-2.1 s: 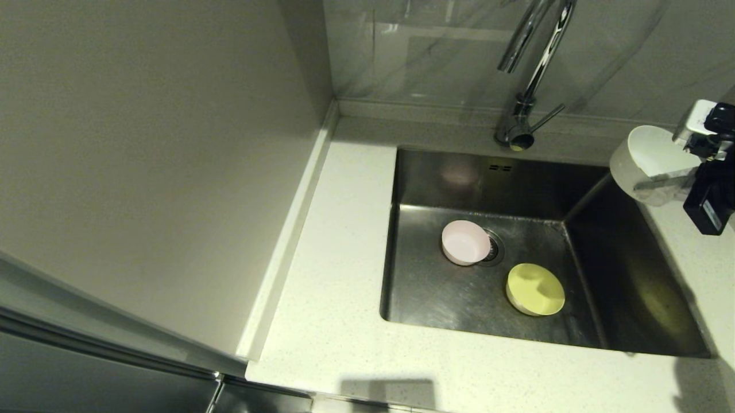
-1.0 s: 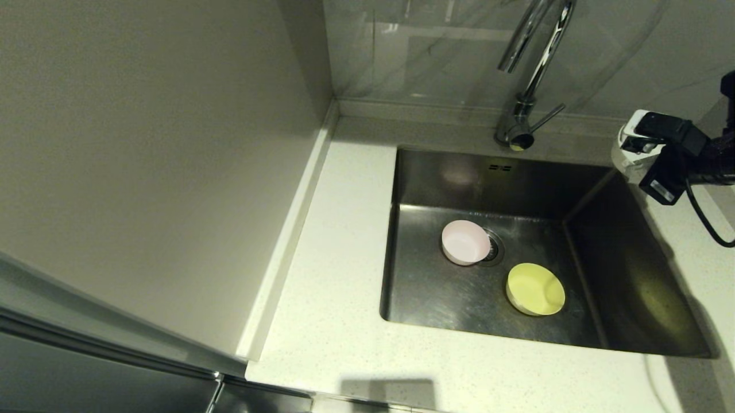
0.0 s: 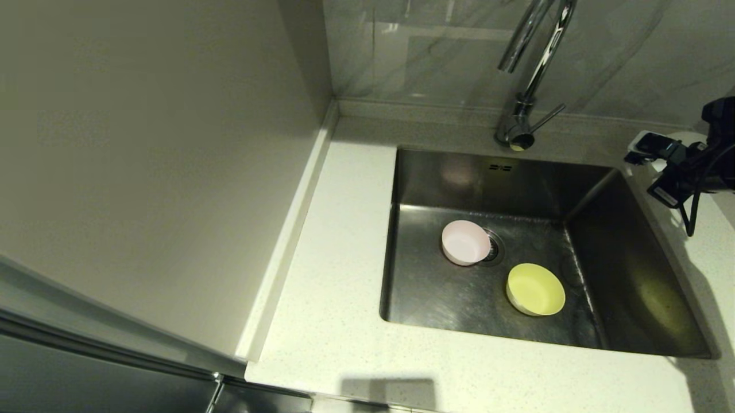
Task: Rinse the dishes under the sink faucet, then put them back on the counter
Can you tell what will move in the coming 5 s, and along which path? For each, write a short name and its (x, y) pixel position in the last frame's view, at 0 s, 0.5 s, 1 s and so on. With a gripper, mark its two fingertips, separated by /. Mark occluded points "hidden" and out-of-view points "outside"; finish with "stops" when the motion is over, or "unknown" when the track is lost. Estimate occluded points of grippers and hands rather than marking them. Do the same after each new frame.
robot's right gripper: (657, 181)/(658, 181) (652, 187)/(670, 171) (641, 173)/(675, 143) (563, 207)/(603, 186) (530, 255)/(574, 241) (502, 260)/(545, 250) (465, 256)/(500, 250) (459, 258)/(491, 253) (464, 248)/(496, 244) (476, 255)/(508, 252) (470, 247)/(501, 245)

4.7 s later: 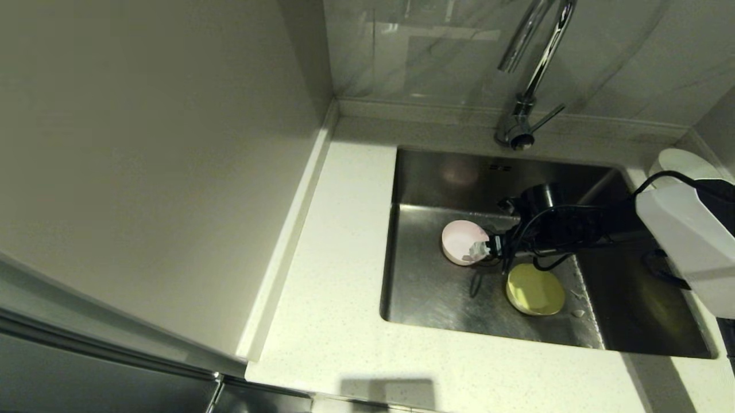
pink bowl: (466, 242) (466, 242) (466, 242) (466, 242) (466, 242) (466, 242) (466, 244) (466, 251) (487, 242) (555, 218) (662, 105)
robot's right gripper: (474, 256)/(505, 253) (469, 249)/(500, 246) (468, 252)/(499, 249) (467, 254)/(497, 251) (466, 254)/(497, 251) (467, 254)/(497, 250) (474, 254)/(491, 252) (483, 256)/(483, 256) (495, 241)/(496, 241) (576, 222)/(577, 222) (704, 77)/(705, 77)

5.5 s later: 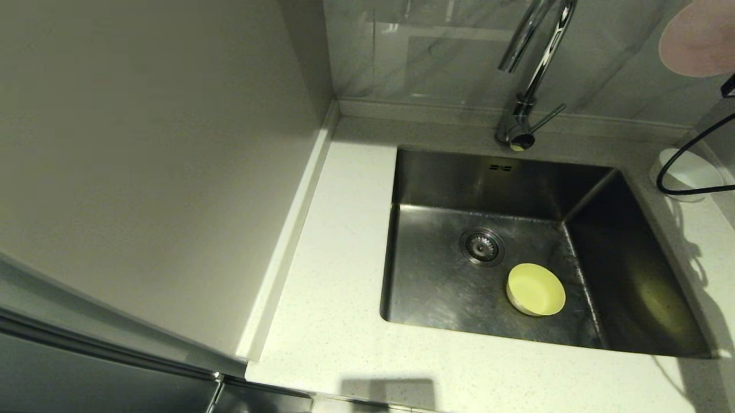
pink bowl: (709, 34) (694, 77) (701, 192) (709, 251) (709, 233) stops
robot's right gripper: outside (733, 57)/outside outside outside outside outside outside (700, 205)/outside (590, 223)/(628, 207) (512, 248)/(557, 237) (495, 266)/(540, 263)

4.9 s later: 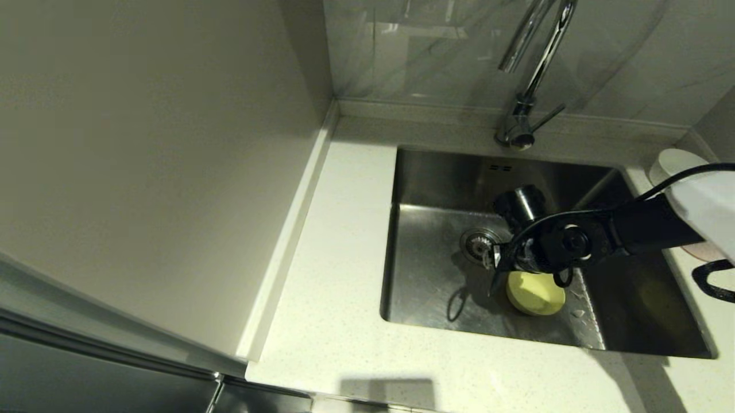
yellow bowl: (535, 289) (535, 289) (535, 289) (548, 286) (547, 264) (526, 227) (527, 127) (574, 60) (628, 53) (674, 46) (678, 45)
robot's right gripper: (494, 263)/(539, 260) (501, 283)/(545, 278) (503, 289)/(546, 284) (517, 286)/(537, 283) (531, 274)/(532, 273) (526, 238)/(527, 238) (524, 95)/(524, 96) (584, 27)/(583, 28) (665, 59)/(664, 61) outside outside

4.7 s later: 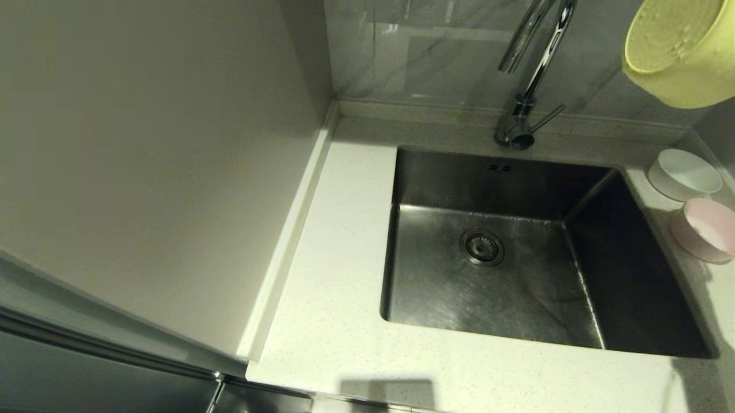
yellow bowl: (689, 44) (672, 45) (647, 57) (637, 68) (644, 75) (663, 79) (682, 83) (671, 85) (655, 86) (550, 164) (619, 310)
robot's right gripper: outside outside (586, 83)/(587, 84) outside (698, 8)/(696, 10) outside (692, 42)/(691, 44) outside (669, 13)/(668, 16) (557, 123)/(557, 125) (600, 280)/(602, 281)

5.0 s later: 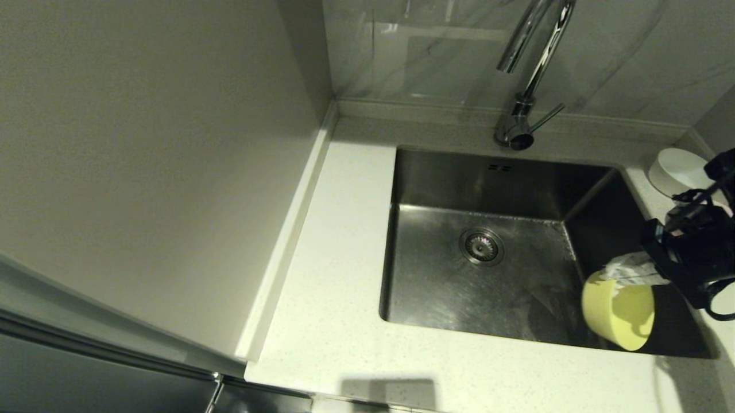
yellow bowl: (619, 310) hidden hidden hidden (734, 300) (734, 320) (734, 309) stops
robot's right gripper: (600, 280)/(602, 281) outside outside outside outside outside outside outside outside outside outside

